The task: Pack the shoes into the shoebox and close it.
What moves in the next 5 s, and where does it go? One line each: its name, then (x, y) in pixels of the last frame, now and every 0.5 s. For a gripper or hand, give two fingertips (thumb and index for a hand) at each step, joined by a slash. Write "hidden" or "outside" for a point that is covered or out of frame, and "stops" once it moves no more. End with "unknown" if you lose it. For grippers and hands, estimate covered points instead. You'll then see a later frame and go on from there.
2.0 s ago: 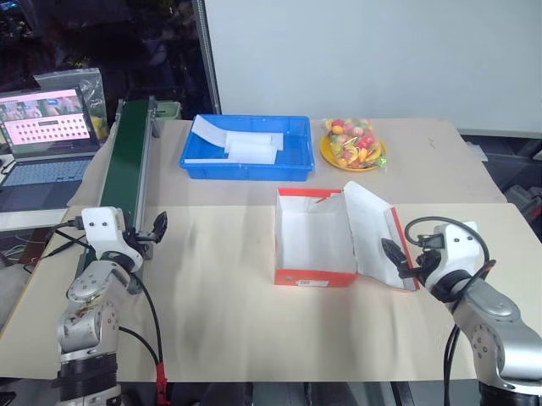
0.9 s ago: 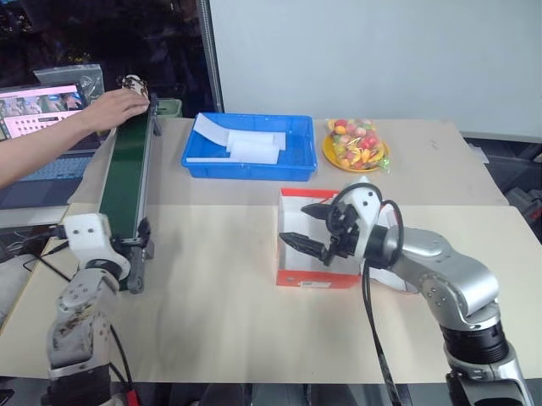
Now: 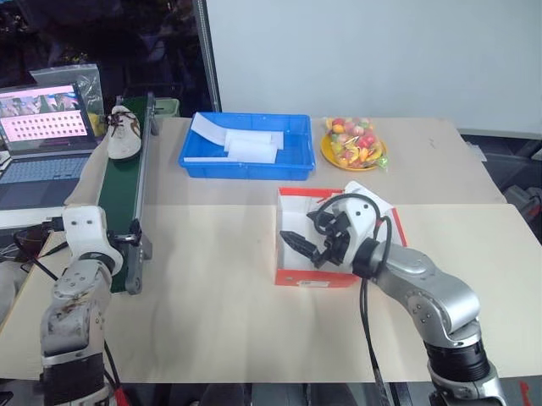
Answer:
white shoe with brown laces: (124, 134) (117, 159) (112, 189) (114, 209) (120, 207) (158, 174) (245, 186) (258, 190) (262, 184) (265, 181) (293, 187)
red shoebox with hinged lid: (337, 238) (337, 238) (337, 238) (339, 238) (340, 238) (341, 238) (328, 235) stops
left gripper: (136, 219)/(91, 218) (131, 211)/(86, 208) (130, 209)/(85, 206) (123, 219)/(89, 216) (116, 216)/(98, 212) (154, 187)/(137, 188) (239, 197)/(225, 198) (253, 200)/(237, 199) (256, 196)/(242, 195) (255, 194)/(241, 192) (256, 193)/(241, 190)
right gripper: (280, 232)/(306, 214) (281, 232)/(308, 214) (282, 233)/(309, 216) (286, 228)/(313, 212) (290, 224)/(318, 208) (289, 209)/(313, 202) (282, 164)/(293, 187) (266, 180)/(282, 203) (254, 187)/(270, 205) (265, 194)/(276, 204) (293, 197)/(302, 206)

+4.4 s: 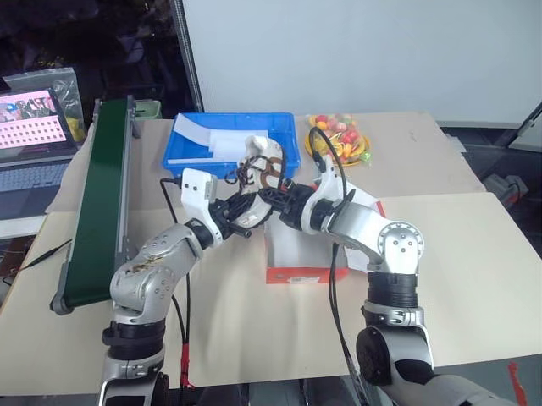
white shoe with brown laces: (260, 180) (287, 186) (314, 192) (328, 215) (331, 228) (326, 232) stops
white shoe with brown laces: hidden hidden hidden hidden hidden hidden (41, 92) (100, 102) (113, 119) (109, 140) (104, 167)
red shoebox with hinged lid: (326, 234) (326, 234) (326, 234) (331, 234) (339, 233) stops
left gripper: (255, 194)/(240, 192) (256, 193)/(241, 191) (257, 193)/(242, 189) (257, 196)/(242, 192) (257, 200)/(241, 196) (246, 199)/(230, 194) (220, 192)/(204, 188) (181, 201)/(148, 200) (144, 211)/(104, 211) (138, 220)/(94, 220) (135, 222)/(91, 220)
right gripper: (259, 193)/(271, 204) (287, 197)/(297, 206) (316, 201)/(323, 208) (330, 221)/(336, 226) (327, 233)/(333, 237) (307, 224)/(317, 215) (282, 214)/(300, 209) (258, 204)/(283, 200) (257, 217)/(279, 205) (253, 223)/(276, 208) (256, 223)/(279, 209)
human hand on the left: outside outside outside outside outside outside (28, 97)/(48, 79) (63, 80)/(79, 56) outside outside outside

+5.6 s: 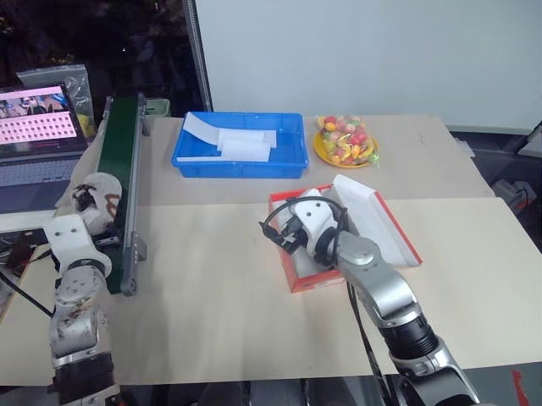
white shoe with brown laces: (97, 204) (91, 215) (181, 194) (253, 177) (245, 174) (263, 192) (264, 188) (262, 180) (318, 147) (313, 207) (317, 232)
left gripper: (115, 224)/(75, 220) (118, 217)/(91, 213) (201, 205)/(176, 198) (267, 195)/(244, 186) (258, 191)/(235, 184) (276, 213)/(249, 201) (276, 210)/(249, 199) (277, 210)/(242, 195) (268, 215)/(236, 197) (267, 210)/(235, 194) (277, 240)/(251, 211)
right gripper: (259, 222)/(281, 209) (261, 221)/(283, 208) (259, 176)/(271, 187) (257, 142)/(261, 171) (268, 177)/(275, 201) (268, 177)/(276, 202) (267, 174)/(278, 195) (266, 169)/(278, 187) (323, 138)/(330, 156) (308, 195)/(316, 204) (311, 221)/(318, 226)

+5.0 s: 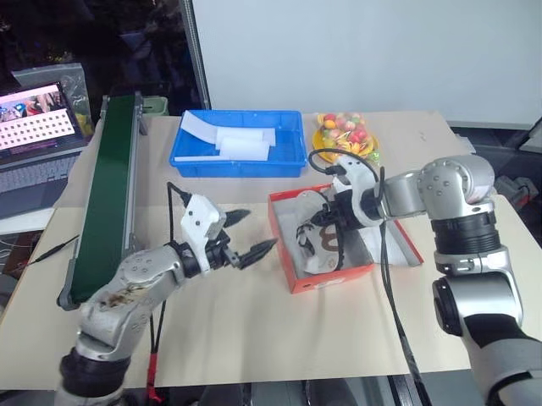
white shoe with brown laces: (324, 234) (324, 234) (324, 234) (324, 234) (320, 234) (324, 234) (323, 233) (323, 229) (323, 225) (325, 224) (326, 223)
white shoe with brown laces: (317, 232) (308, 239) (305, 240) (305, 241) (301, 240) (303, 241) (303, 241) (305, 238) (306, 235) (308, 234) (310, 232)
red shoebox with hinged lid: (338, 234) (338, 234) (338, 234) (338, 234) (336, 234) (338, 234) (339, 232) (343, 222) (346, 211) (341, 215) (335, 220)
left gripper: (277, 240)/(251, 211) (273, 253)/(251, 219) (277, 257)/(256, 223) (278, 253)/(257, 219) (275, 249)/(254, 216) (281, 249)/(262, 213) (287, 253)/(271, 216) stops
right gripper: (311, 221)/(318, 226) (301, 225)/(310, 228) (290, 224)/(301, 222) (299, 202)/(308, 204) (360, 203)/(364, 208) (401, 236)/(398, 247) (395, 306)/(401, 293) (399, 266)/(406, 260) (403, 226)/(410, 228) (390, 218)/(395, 221) (402, 239)/(407, 240)

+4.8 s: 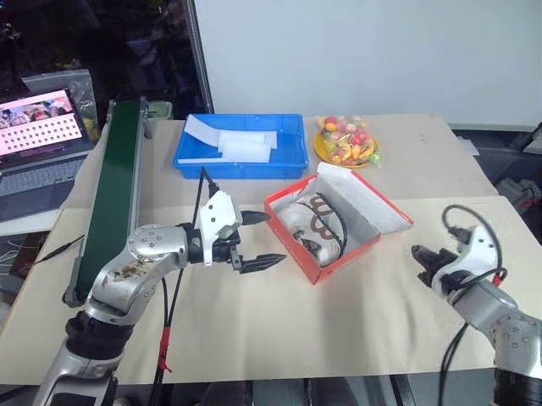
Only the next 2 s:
red shoebox with hinged lid: (335, 222) (336, 217) (329, 219) (321, 220) (315, 221)
right gripper: (412, 247)/(416, 251) (386, 228)/(394, 224) (358, 217)/(366, 220) (331, 206)/(339, 215) (307, 209)/(313, 219)

